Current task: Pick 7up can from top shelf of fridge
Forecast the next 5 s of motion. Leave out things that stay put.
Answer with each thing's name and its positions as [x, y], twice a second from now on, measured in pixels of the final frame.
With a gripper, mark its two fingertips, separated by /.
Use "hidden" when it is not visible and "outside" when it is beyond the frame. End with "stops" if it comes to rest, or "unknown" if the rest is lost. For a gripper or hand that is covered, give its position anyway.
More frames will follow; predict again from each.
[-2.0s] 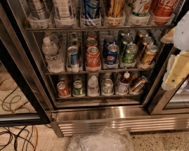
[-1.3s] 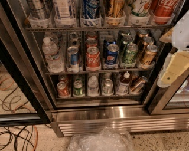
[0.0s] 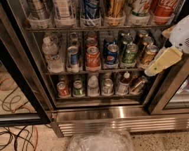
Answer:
robot gripper with yellow fingers: [148, 73]/[163, 33] [141, 65]/[161, 36] [135, 53]/[153, 34] [133, 50]/[152, 34] [130, 42]/[151, 32] [129, 29]/[151, 23] [131, 25]/[153, 19] [139, 19]/[160, 17] [136, 17]/[158, 15] [133, 14]/[154, 13] [131, 12]/[152, 10]

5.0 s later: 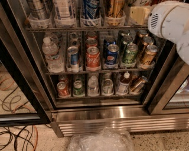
robot gripper with yellow fingers: [131, 12]/[152, 10] [131, 9]/[152, 7] [131, 7]/[152, 5] [130, 5]/[151, 4] [129, 5]/[150, 4] [129, 5]/[149, 5] [128, 4]/[148, 4] [128, 4]/[148, 5] [128, 5]/[147, 6] [128, 4]/[148, 5] [128, 3]/[148, 4]

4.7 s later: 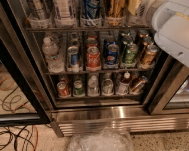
white and green 7up can: [139, 7] [139, 7] [139, 6] [139, 5] [139, 4] [139, 3] [138, 2] [138, 1] [134, 6] [127, 14] [123, 18]
robot gripper with yellow fingers: [128, 4]/[148, 4] [128, 3]/[148, 4] [128, 2]/[148, 3] [128, 2]/[148, 3] [128, 1]/[147, 2] [128, 0]/[147, 1] [127, 0]/[147, 0] [127, 0]/[147, 0] [123, 5]/[143, 5] [116, 12]/[137, 12] [111, 16]/[133, 16]

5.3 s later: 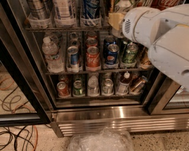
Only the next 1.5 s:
white and green 7up can: [121, 19] [103, 33] [101, 39] [109, 40]
robot gripper with yellow fingers: [110, 17]/[132, 17] [91, 35]/[114, 34] [88, 42]/[113, 39] [94, 43]/[121, 39]

